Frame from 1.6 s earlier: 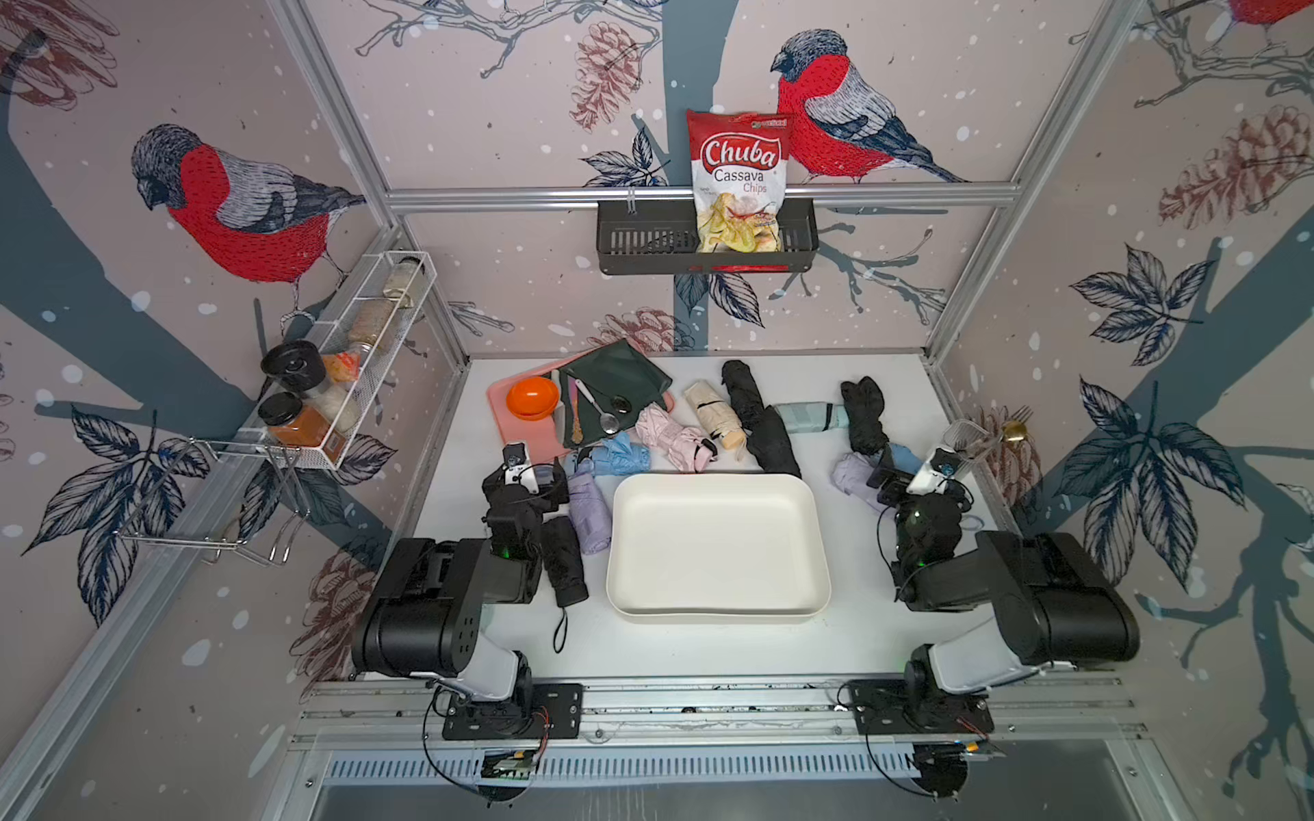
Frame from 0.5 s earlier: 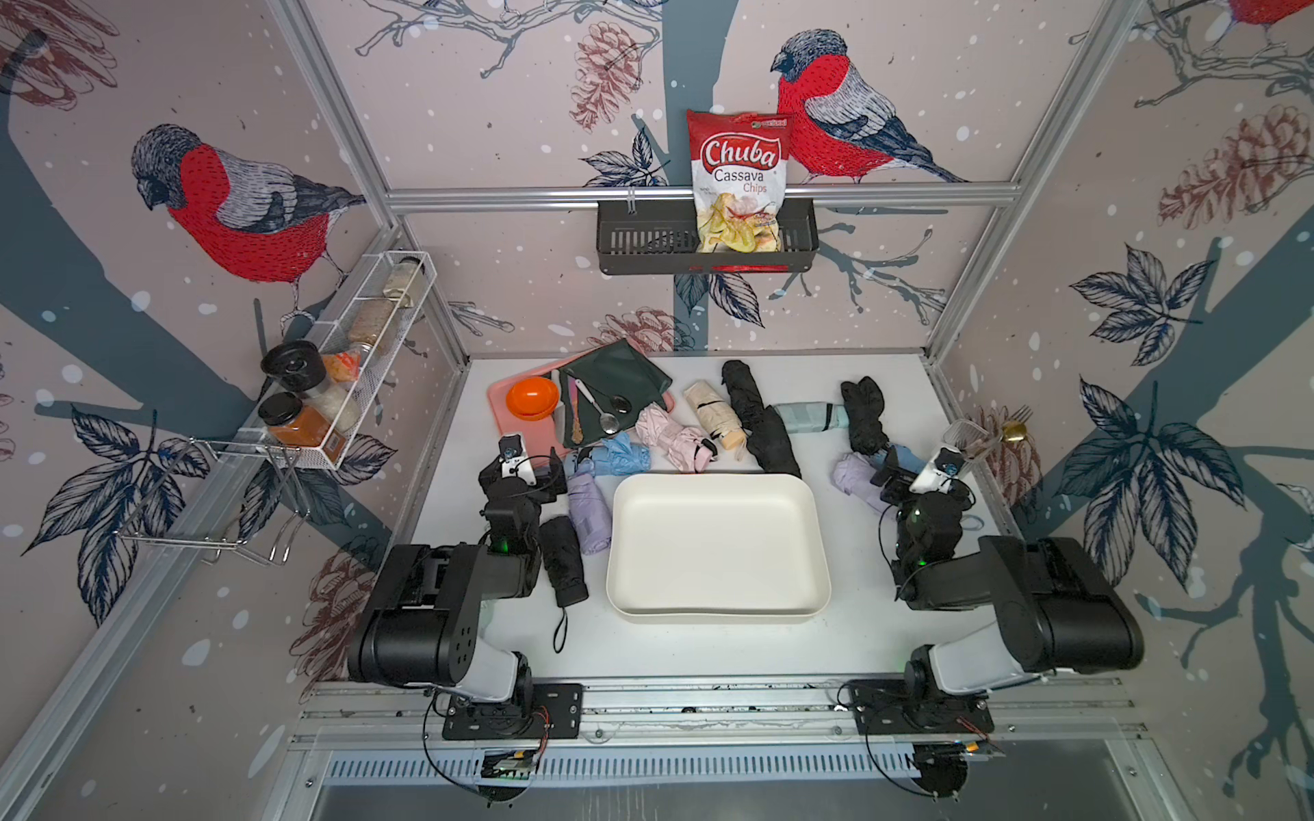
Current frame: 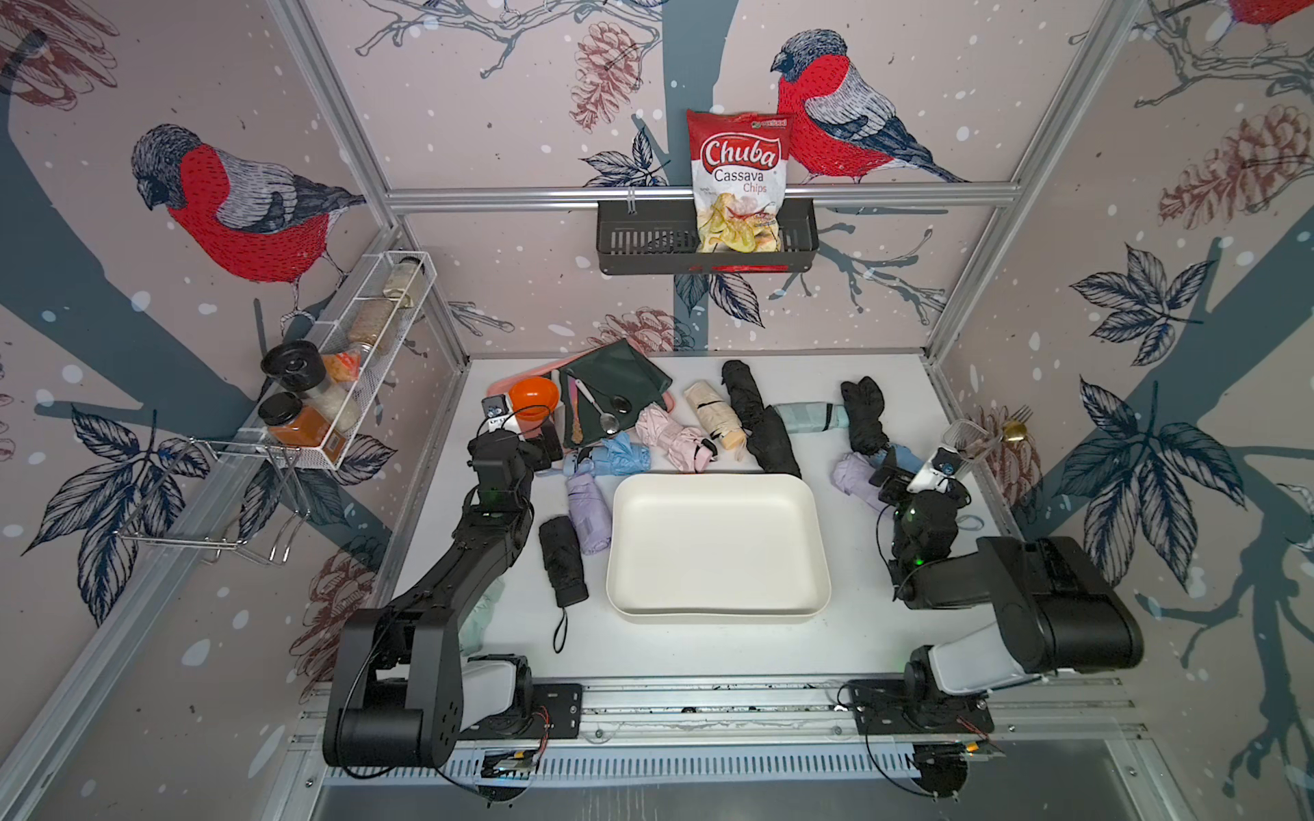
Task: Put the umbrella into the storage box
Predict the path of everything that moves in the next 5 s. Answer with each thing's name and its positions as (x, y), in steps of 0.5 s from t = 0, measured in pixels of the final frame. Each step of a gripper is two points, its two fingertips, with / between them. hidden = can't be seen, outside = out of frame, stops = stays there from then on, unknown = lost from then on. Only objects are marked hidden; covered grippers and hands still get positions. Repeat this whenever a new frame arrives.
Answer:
mint green folded umbrella: (478, 591) (478, 591) (478, 591) (479, 590) (481, 587) (483, 585) (489, 569) (499, 543) (509, 517) (515, 515) (506, 495)
robot's left gripper: (496, 429)/(546, 419) (482, 469)/(534, 453) (477, 509)/(526, 492) (463, 582)/(513, 550) (457, 585)/(505, 555) (465, 593)/(504, 568) (488, 559)/(518, 534) (489, 517)/(527, 482) (478, 530)/(515, 508) (502, 538)/(537, 514) (506, 512)/(514, 506)
robot's right gripper: (891, 450)/(943, 469) (887, 426)/(941, 444) (891, 383)/(947, 403) (911, 378)/(972, 401) (913, 381)/(976, 404) (902, 385)/(967, 404) (892, 381)/(956, 397) (876, 384)/(940, 397) (875, 379)/(939, 392) stops

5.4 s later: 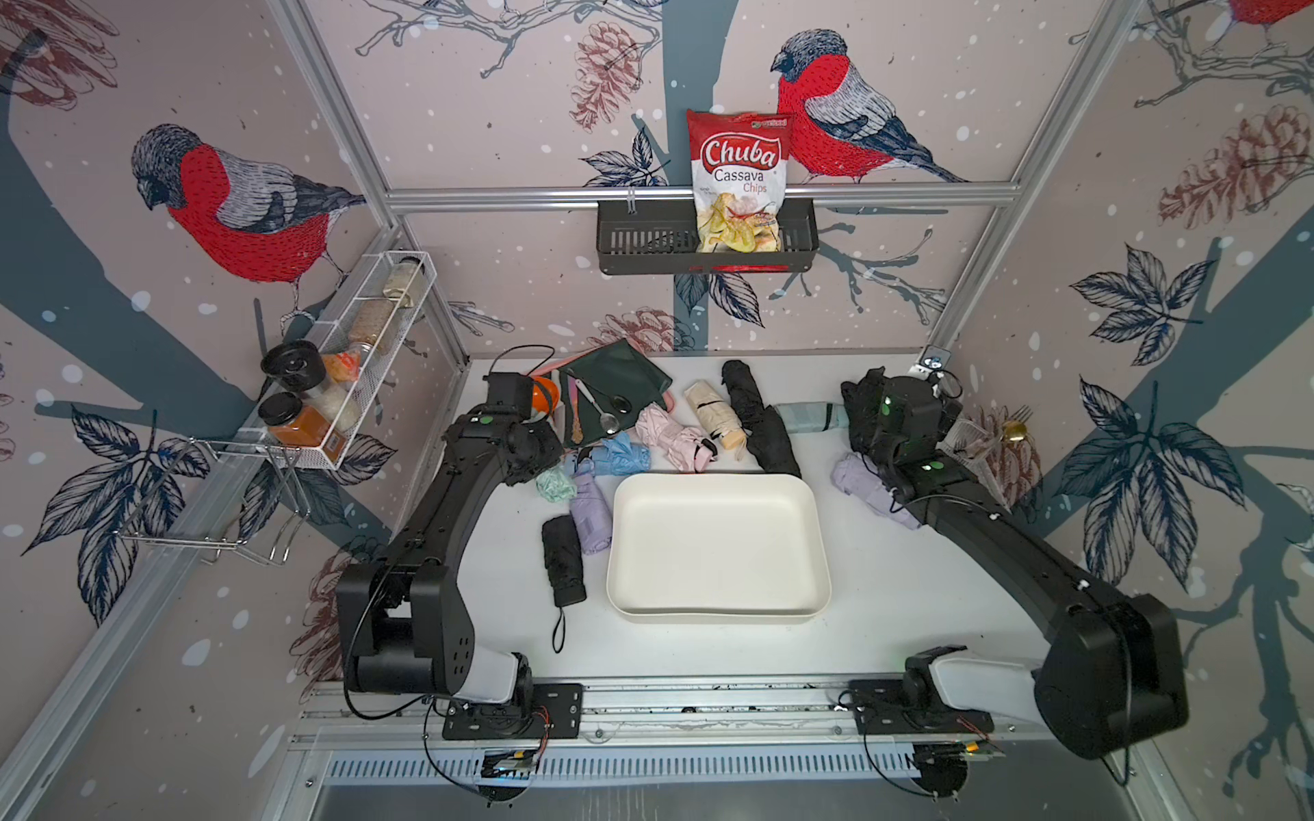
mint green folded umbrella: (544, 456) (657, 445) (712, 488) (754, 521) (777, 549) (793, 559) stops
robot's left gripper: (540, 463)/(551, 456) (656, 452)/(667, 448) (710, 495)/(721, 493) (754, 526)/(765, 525) (776, 562)/(788, 561) (784, 569)/(817, 567) (797, 567)/(811, 567) (780, 569)/(819, 571) (736, 549)/(782, 551) (597, 511)/(646, 494) (572, 496)/(614, 475)
robot's right gripper: (882, 369)/(940, 392) (856, 404)/(908, 425) (835, 448)/(877, 464) (823, 472)/(860, 485) (828, 498)/(865, 511) (824, 514)/(857, 526) (822, 518)/(853, 528) (828, 504)/(861, 516) (844, 478)/(879, 493) (846, 478)/(887, 495) (841, 457)/(883, 477)

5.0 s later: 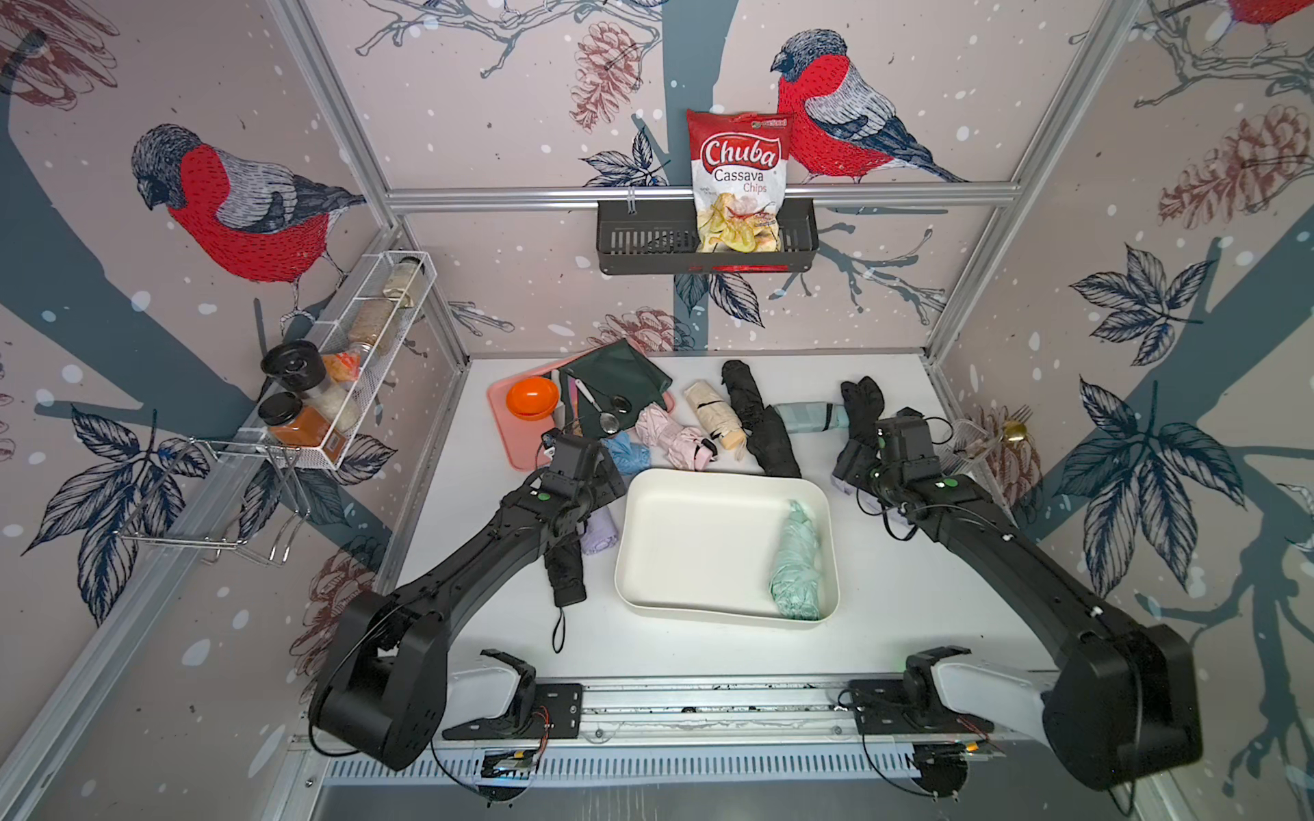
lavender sleeved umbrella: (589, 509) (589, 509) (590, 510) (590, 506) (586, 486) (633, 479) (680, 509) (724, 547) (748, 564) (749, 564) (762, 564)
robot's left gripper: (572, 496)/(614, 475) (579, 509)/(616, 489) (571, 517)/(610, 497) (575, 522)/(608, 507) (573, 499)/(593, 489) (620, 478)/(642, 472) (708, 517)/(730, 518) (729, 552)/(752, 554) (737, 561)/(775, 564) (718, 562)/(740, 563) (738, 572)/(747, 573)
robot's right gripper: (841, 457)/(883, 477) (826, 460)/(868, 479) (822, 469)/(862, 489) (820, 469)/(859, 488) (825, 465)/(863, 484) (828, 484)/(867, 503) (825, 500)/(861, 517) (812, 512)/(848, 526) (812, 516)/(846, 530) (816, 521)/(849, 534) (823, 529)/(843, 537)

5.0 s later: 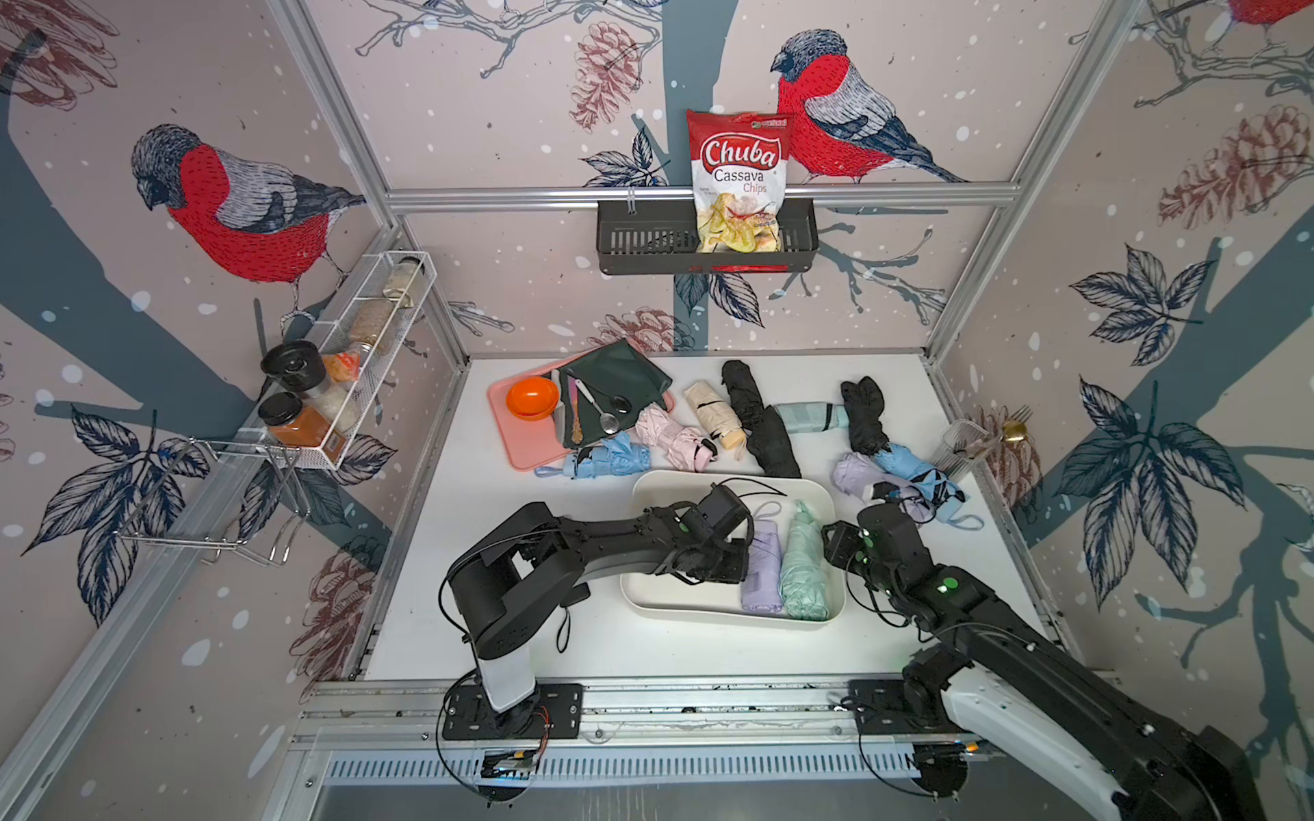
black folded umbrella: (563, 560) (563, 560) (563, 560) (563, 560) (563, 560) (564, 557) (567, 542) (590, 525) (648, 519) (706, 513) (722, 544)
robot's left gripper: (738, 572)/(747, 573) (737, 566)/(753, 567) (672, 520)/(705, 517) (543, 540)/(589, 512) (534, 562)/(577, 534) (545, 570)/(576, 549) (559, 548)/(569, 541) (558, 511)/(568, 504) (630, 476)/(642, 473) (700, 507)/(711, 506) (722, 539)/(734, 538)
robot's right gripper: (823, 529)/(843, 537) (819, 531)/(840, 539) (822, 509)/(856, 522) (833, 492)/(883, 511) (839, 488)/(889, 510) (837, 488)/(886, 509) (835, 488)/(884, 509) (834, 487)/(882, 508) (833, 484)/(881, 505) (826, 490)/(870, 508) (829, 510)/(874, 530)

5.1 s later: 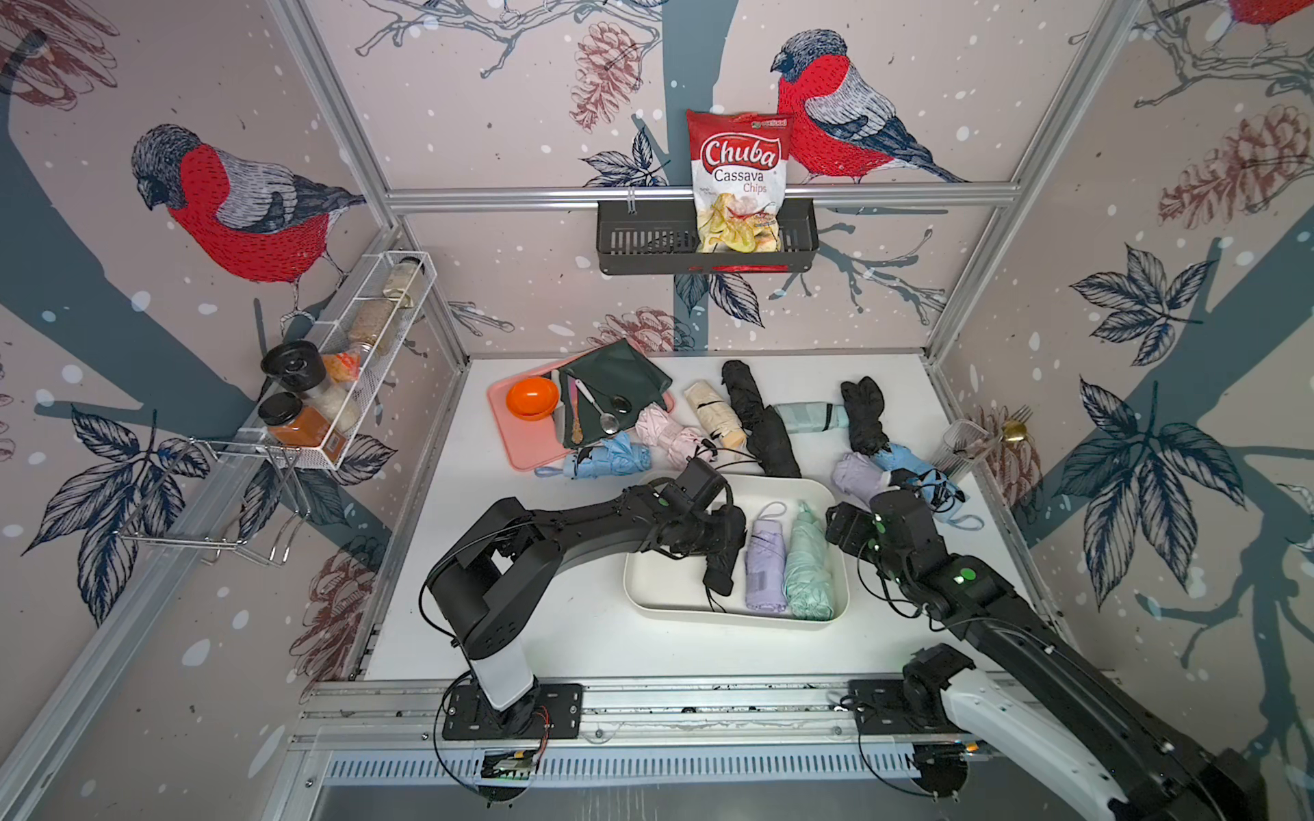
black folded umbrella: (725, 550) (725, 554) (723, 556) (722, 556) (721, 554) (724, 553) (731, 555) (739, 561) stops
robot's left gripper: (720, 544)/(731, 543) (718, 550)/(729, 549) (716, 552)/(727, 551) (714, 550)/(725, 549) (713, 548)/(723, 547) (714, 547)/(725, 546) (727, 548)/(738, 548) (735, 555)/(746, 554) (732, 557)/(753, 558) stops
robot's right gripper: (828, 511)/(871, 529) (784, 513)/(813, 522) (760, 526)/(785, 534) (758, 540)/(785, 548) (751, 545)/(783, 553) (754, 543)/(769, 545) (774, 541)/(788, 544) (778, 541)/(802, 547) (798, 516)/(825, 526) (835, 549)/(861, 562) (820, 552)/(836, 559)

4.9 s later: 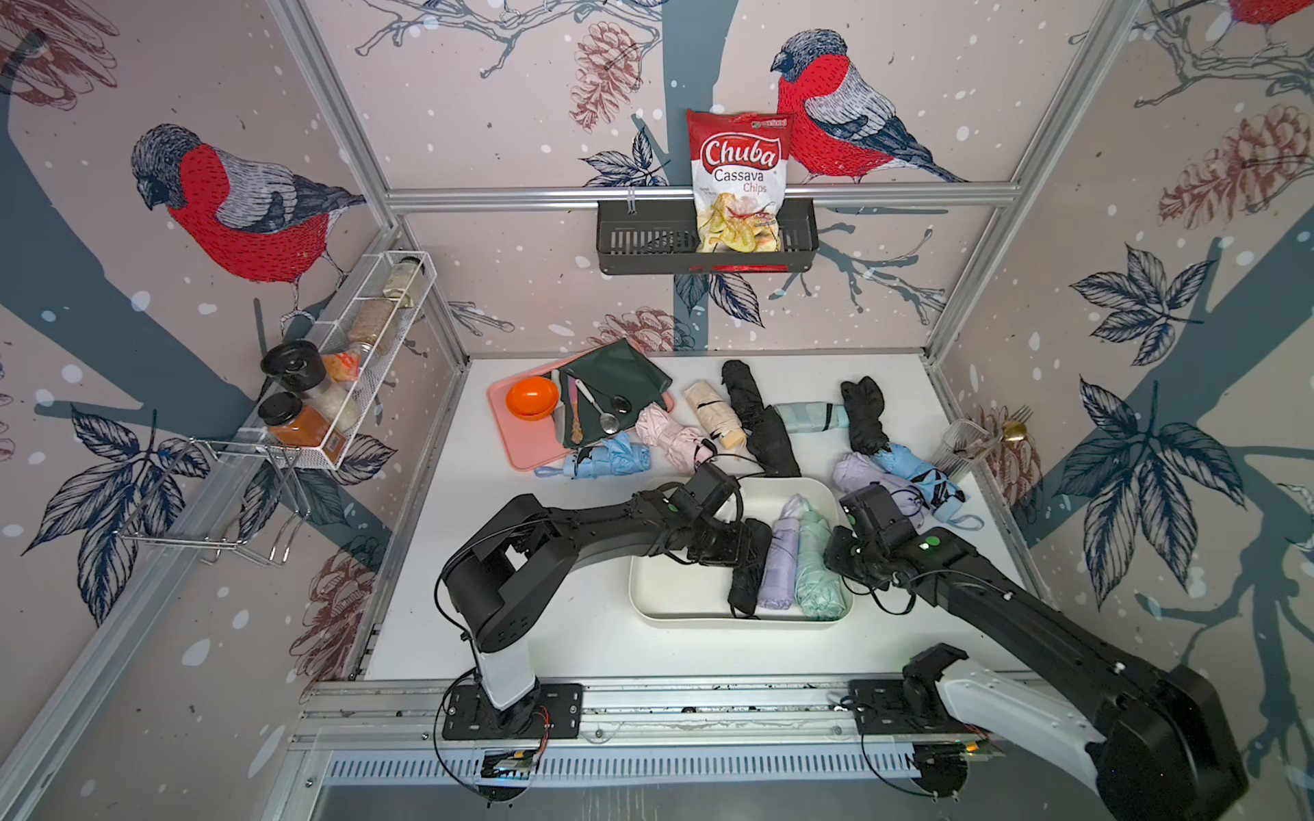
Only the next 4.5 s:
robot's left gripper: (740, 559)/(761, 560) (725, 553)/(754, 553) (713, 552)/(749, 550) (725, 552)/(749, 551) (727, 556)/(736, 555) (707, 544)/(740, 540) (668, 501)/(714, 492) (637, 467)/(684, 456) (620, 460)/(665, 447) (618, 464)/(661, 450)
robot's right gripper: (824, 553)/(840, 561) (806, 542)/(822, 551) (801, 528)/(826, 541) (799, 528)/(819, 537) (797, 528)/(817, 538) (797, 517)/(826, 529) (832, 470)/(869, 487) (865, 469)/(915, 490) (846, 455)/(894, 471) (831, 470)/(875, 484)

